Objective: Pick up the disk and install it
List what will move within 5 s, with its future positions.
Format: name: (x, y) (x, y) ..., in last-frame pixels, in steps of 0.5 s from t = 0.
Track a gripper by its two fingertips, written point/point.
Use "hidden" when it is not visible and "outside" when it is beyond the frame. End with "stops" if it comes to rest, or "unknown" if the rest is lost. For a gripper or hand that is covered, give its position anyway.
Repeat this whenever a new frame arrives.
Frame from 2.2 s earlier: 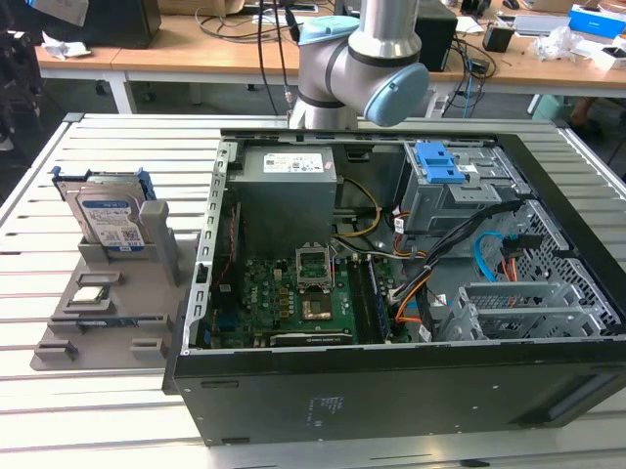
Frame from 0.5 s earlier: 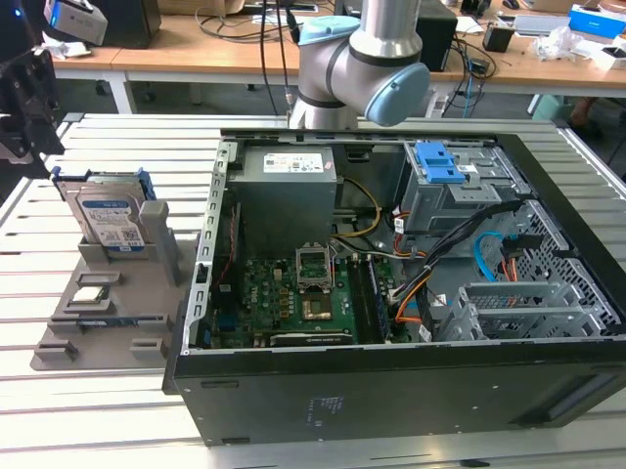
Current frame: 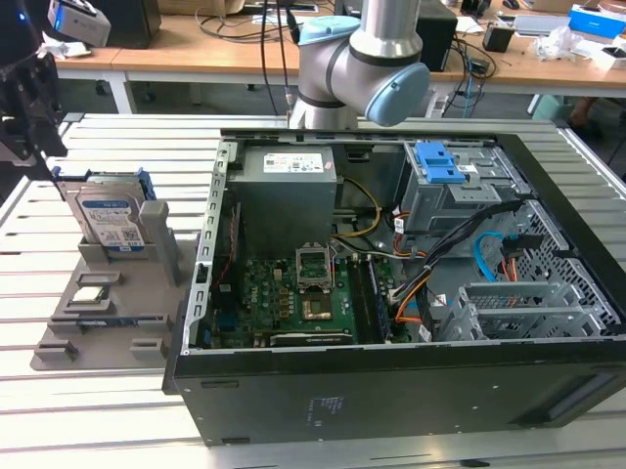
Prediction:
black robot gripper: (42, 180)/(60, 155) (44, 181)/(62, 158) (46, 184)/(65, 160) (47, 185)/(66, 161) (50, 186)/(68, 162) (54, 187)/(72, 163) (59, 188)/(76, 164) (63, 189)/(80, 166) (68, 190)/(84, 167) (72, 189)/(88, 166) (79, 187)/(94, 164)

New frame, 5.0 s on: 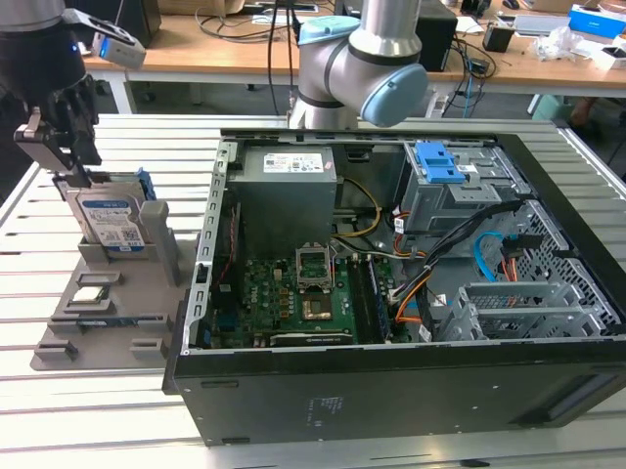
black robot gripper: (79, 187)/(94, 164) (84, 193)/(98, 172) (87, 200)/(100, 180) (91, 206)/(102, 189) (95, 212)/(105, 196) (97, 214)/(105, 200) (97, 212)/(103, 202) (98, 211)/(103, 202) (98, 211)/(103, 202) (96, 205)/(100, 197) (93, 198)/(98, 190)

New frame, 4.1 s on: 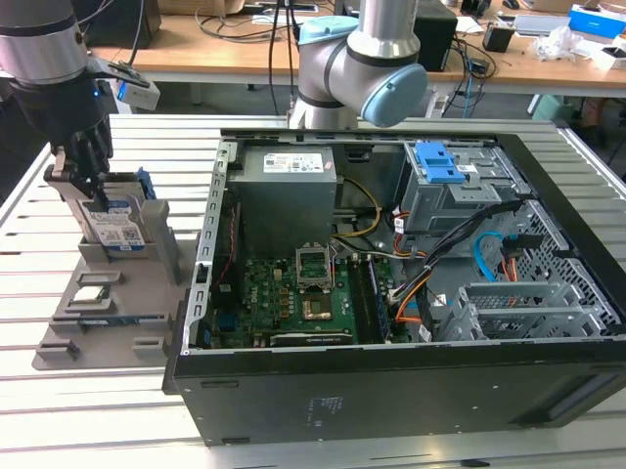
hard disk in blue caddy: (111, 216) (109, 209) (107, 203) (105, 196) (102, 188) (99, 181) (96, 173) (93, 167) (91, 161) (88, 155) (86, 149)
black robot gripper: (98, 211)/(103, 202) (95, 204)/(100, 195) (92, 197)/(97, 188) (89, 190)/(94, 181) (86, 182)/(91, 173) (83, 174)/(88, 165) (80, 165)/(85, 157) (77, 158)/(82, 149) (74, 151)/(80, 142) (71, 144)/(77, 135) (68, 137)/(74, 128)

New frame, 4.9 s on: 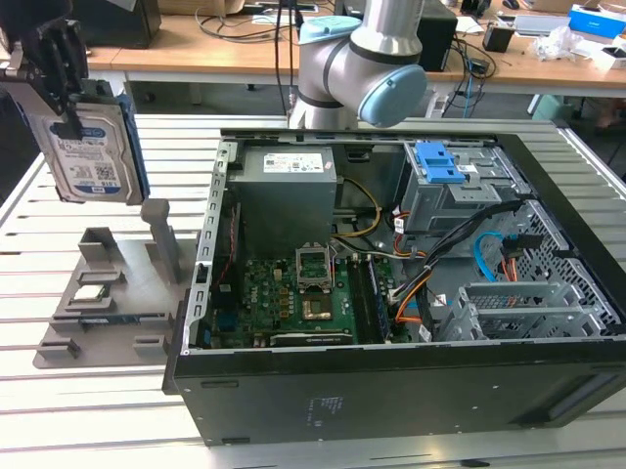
hard disk in blue caddy: (86, 150) (84, 143) (81, 135) (79, 128) (76, 121) (74, 113) (71, 104) (68, 96) (64, 87) (61, 79) (58, 71)
black robot gripper: (68, 139)/(74, 130) (65, 130)/(71, 122) (62, 122)/(68, 113) (59, 114)/(65, 105) (56, 107)/(62, 98) (53, 99)/(59, 90) (49, 89)/(55, 80) (45, 80)/(52, 72) (42, 71)/(49, 63) (38, 62)/(45, 54) (35, 53)/(42, 45)

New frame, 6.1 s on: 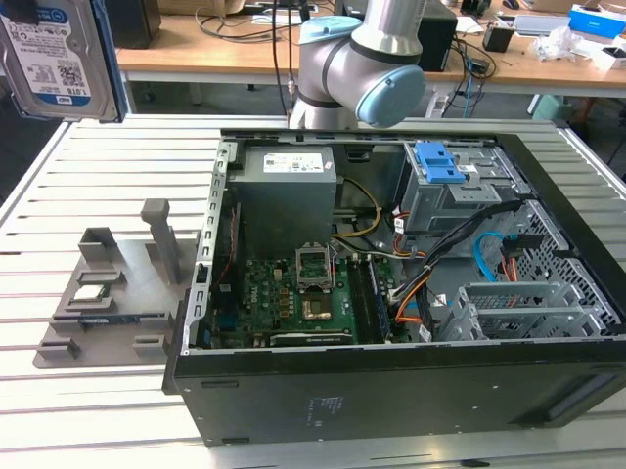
hard disk in blue caddy: (49, 45) (45, 31) (42, 21) (41, 17) (45, 14) (62, 14) (79, 15) (97, 16) (117, 17) (136, 17) (154, 17)
black robot gripper: (23, 24)/(30, 17) (19, 10)/(25, 6) (16, 1)/(22, 0) outside outside outside outside outside outside outside outside

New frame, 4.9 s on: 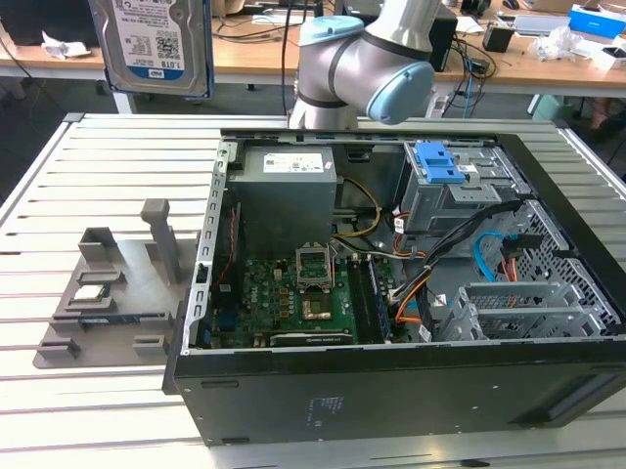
hard disk in blue caddy: (150, 17) (170, 17) (189, 18) (206, 19) (224, 19) (245, 19) (266, 20) (283, 20) (300, 20) (320, 21) (344, 21)

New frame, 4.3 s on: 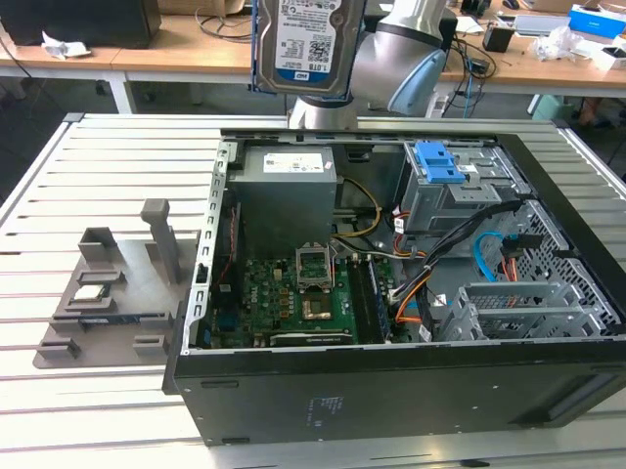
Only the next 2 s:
hard disk in blue caddy: (310, 20) (334, 21) (358, 22) (383, 22) (397, 22)

